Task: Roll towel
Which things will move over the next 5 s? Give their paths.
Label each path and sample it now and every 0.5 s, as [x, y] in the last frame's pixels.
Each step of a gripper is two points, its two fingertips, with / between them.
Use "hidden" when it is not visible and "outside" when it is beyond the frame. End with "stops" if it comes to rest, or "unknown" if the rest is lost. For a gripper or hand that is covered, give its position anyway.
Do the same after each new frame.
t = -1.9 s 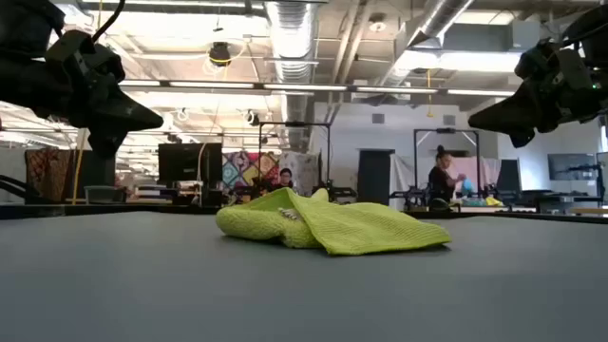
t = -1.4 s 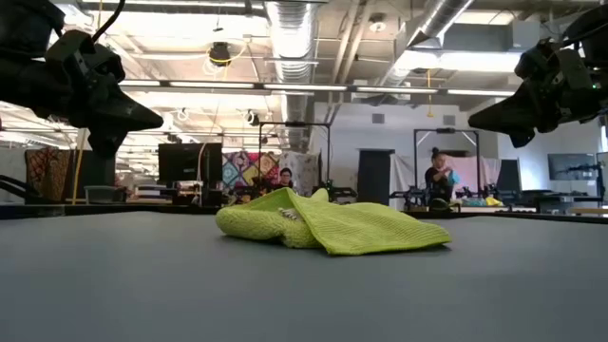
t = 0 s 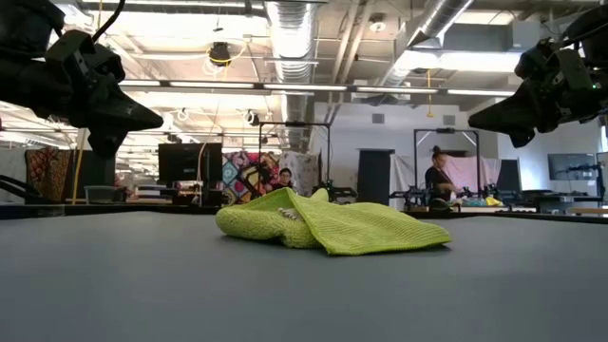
lime green towel: [333, 224] [333, 224] [333, 224] [333, 224] [333, 224] [332, 224] [331, 224] [329, 224] [329, 224] [332, 217] [337, 93]
left gripper: [162, 120]/[161, 123] [161, 119]/[161, 123] [170, 95]/[170, 99] [187, 101]/[186, 105] [229, 123]/[227, 128] [270, 149]/[267, 154] [268, 153]/[264, 157] [276, 133]/[275, 145] [279, 128]/[276, 143] [277, 123]/[275, 138] [279, 93]/[277, 106]
right gripper: [468, 120]/[469, 124] [468, 120]/[469, 124] [464, 87]/[464, 93] [451, 69]/[451, 76] [433, 74]/[433, 83] [411, 160]/[415, 166] [399, 211]/[410, 217] [365, 80]/[371, 84] [399, 206]/[407, 209] [388, 171]/[393, 173] outside

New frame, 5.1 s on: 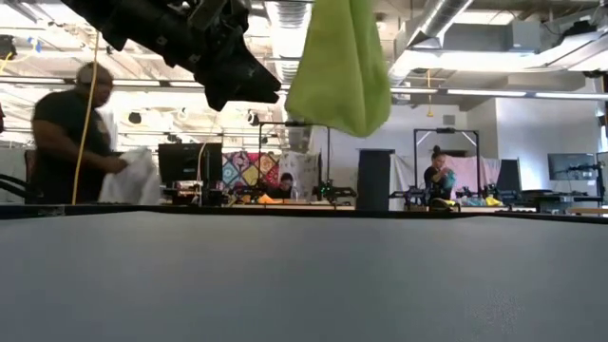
lime green towel: [338, 63] [381, 178] [392, 186] [404, 198] [406, 197] [398, 189] [356, 180] [314, 185] [316, 183] [318, 183] [325, 174]
left gripper: [280, 85]/[277, 99] [275, 97]/[272, 111] [275, 97]/[271, 111] [367, 127]/[359, 148] [426, 150]/[417, 163] [405, 131]/[401, 135] [335, 115]/[332, 119] [293, 130]/[289, 133] [300, 126]/[296, 130] [300, 126]/[296, 129] [301, 112]/[297, 116]
right gripper: outside [397, 87]/[411, 94] [427, 116]/[440, 123] [451, 145]/[463, 152] [455, 145]/[464, 150] [460, 156]/[468, 160] [439, 161]/[444, 164] [395, 151]/[399, 155] [387, 176]/[390, 181] [370, 197]/[374, 202] [354, 180]/[359, 184]

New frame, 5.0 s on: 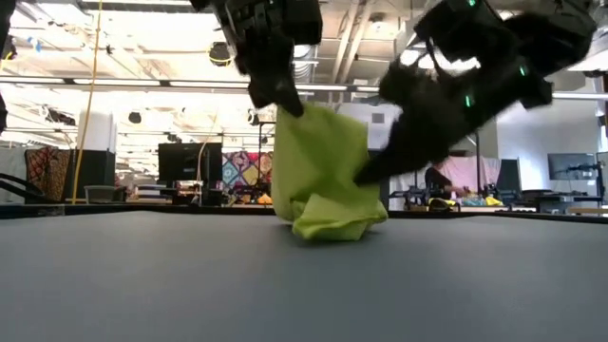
lime green towel: [325, 174] [337, 59] [328, 110] [284, 179] [264, 208] [259, 212] [258, 213] [258, 213] [285, 210] [320, 219] [342, 226]
left gripper: [301, 112]/[297, 116] outside [260, 21]/[255, 24] [194, 129]/[188, 132] [157, 178]/[151, 181] [143, 184]/[137, 188] [139, 187]/[133, 191] [140, 187]/[134, 191] [149, 185]/[144, 189] [181, 159]/[184, 158] [209, 167]/[224, 168]
right gripper: [354, 180]/[359, 184] outside [365, 44]/[371, 45] [365, 93]/[376, 97] [377, 150]/[386, 155] [370, 199]/[377, 203] [369, 205]/[379, 209] [362, 220]/[387, 220] [460, 235]/[471, 237] [493, 237]/[501, 239] [505, 236]/[513, 239]

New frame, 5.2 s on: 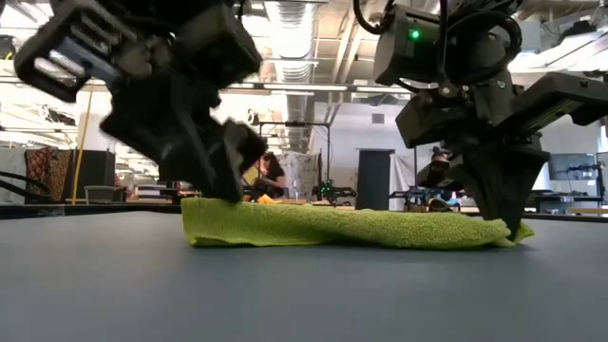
lime green towel: [342, 226] [345, 226] [346, 225] [340, 172] [331, 116] [318, 104] [322, 116] [357, 152] [357, 197] [362, 226] [362, 228]
left gripper: [215, 194]/[237, 200] [203, 230]/[227, 237] [215, 243]/[233, 239] [228, 125]/[239, 122] [242, 4]/[246, 5] [250, 4]/[254, 4] [244, 16]/[248, 14] [226, 64]/[232, 60] [233, 136]/[238, 132] [229, 181]/[235, 176] [218, 161]/[227, 151]
right gripper: [506, 237]/[514, 239] [512, 237]/[520, 240] [509, 236]/[517, 239] [467, 138]/[476, 142] [420, 36]/[429, 40] [398, 28]/[404, 31] [428, 71]/[434, 74] [474, 96]/[482, 97] [460, 167]/[470, 167] [446, 196]/[457, 199] [421, 166]/[430, 179]

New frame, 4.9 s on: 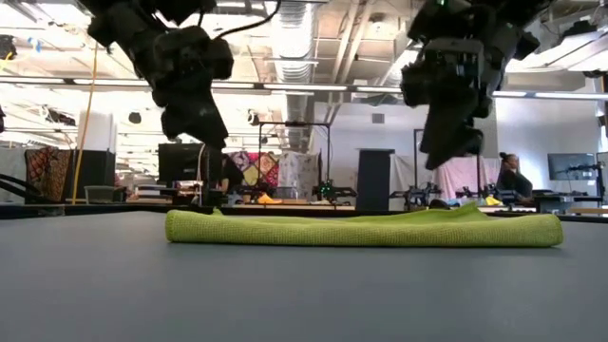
lime green towel: [362, 228] [363, 229] [356, 229] [348, 230] [340, 229] [323, 227] [312, 226] [302, 225] [290, 225] [266, 225] [225, 224]
left gripper: [219, 148]/[227, 137] [213, 213]/[226, 209] [248, 172]/[258, 169] [283, 131]/[289, 130] [263, 163]/[269, 162] [221, 210]/[228, 207] [236, 216]/[243, 213] [265, 213]/[273, 209] [242, 219]/[256, 214] [202, 218]/[218, 214] [185, 205]/[196, 203]
right gripper: [422, 151]/[429, 168] [419, 223]/[431, 223] [416, 197]/[425, 199] [413, 171]/[419, 175] [415, 192]/[423, 195] [417, 212]/[428, 212] [376, 203]/[387, 205] [326, 188]/[333, 191] [302, 186]/[307, 190] [275, 208]/[280, 211] [291, 214]/[298, 216]

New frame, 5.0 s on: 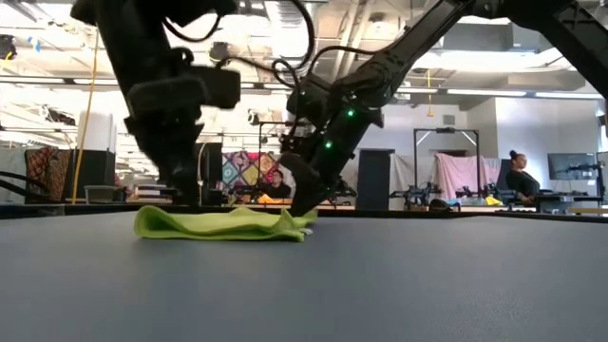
left gripper: [185, 205]/[196, 203] [199, 170]/[209, 169] [233, 191]/[242, 188] [242, 213]/[248, 213] [234, 211]/[241, 210] [226, 209]/[235, 207] [227, 205]/[236, 203] [242, 205]/[250, 203] [229, 214]/[237, 214] [210, 212]/[219, 212] [187, 214]/[196, 212]
right gripper: [291, 214]/[298, 216] [276, 194]/[287, 198] [299, 203]/[304, 206] [301, 208]/[307, 210] [303, 209]/[310, 211] [306, 210]/[313, 212] [304, 204]/[312, 206] [294, 195]/[301, 198] [293, 214]/[303, 216] [289, 208]/[298, 211] [279, 193]/[286, 197]

